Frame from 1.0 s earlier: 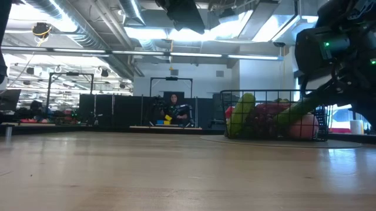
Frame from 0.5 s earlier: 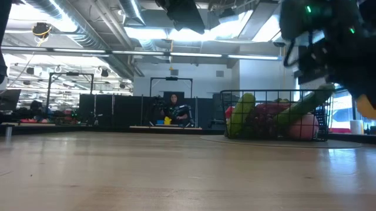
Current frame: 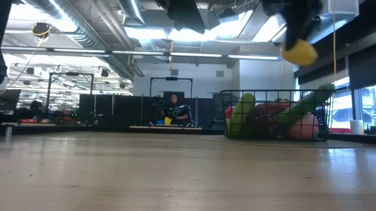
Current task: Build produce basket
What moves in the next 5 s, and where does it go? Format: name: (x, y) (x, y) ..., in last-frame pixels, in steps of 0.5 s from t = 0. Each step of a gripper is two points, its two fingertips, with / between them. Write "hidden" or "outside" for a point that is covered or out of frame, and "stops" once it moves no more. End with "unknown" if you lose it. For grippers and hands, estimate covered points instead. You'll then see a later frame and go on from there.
yellow lemon: (299, 53) (283, 65) (293, 90) (293, 98) hidden hidden hidden hidden hidden hidden hidden
robot's left gripper: (205, 32)/(205, 28) (205, 31)/(206, 28) (205, 33)/(206, 31) (204, 35)/(205, 32) (199, 33)/(201, 30) (185, 29)/(185, 25) (170, 22)/(170, 21) outside outside outside outside
robot's right gripper: (291, 51)/(293, 55) (275, 64)/(281, 62) (283, 93)/(289, 92) (282, 98)/(293, 96) (275, 95)/(284, 95) (268, 86)/(269, 86) (253, 35)/(253, 35) outside outside outside outside

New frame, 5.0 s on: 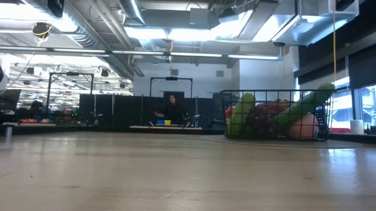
robot's left gripper: outside outside (98, 19)/(98, 19) (100, 33)/(100, 33) (99, 36)/(99, 36) (99, 49)/(99, 49) stops
robot's right gripper: outside outside outside (303, 17)/(303, 17) (304, 36)/(304, 36) (303, 44)/(303, 44) stops

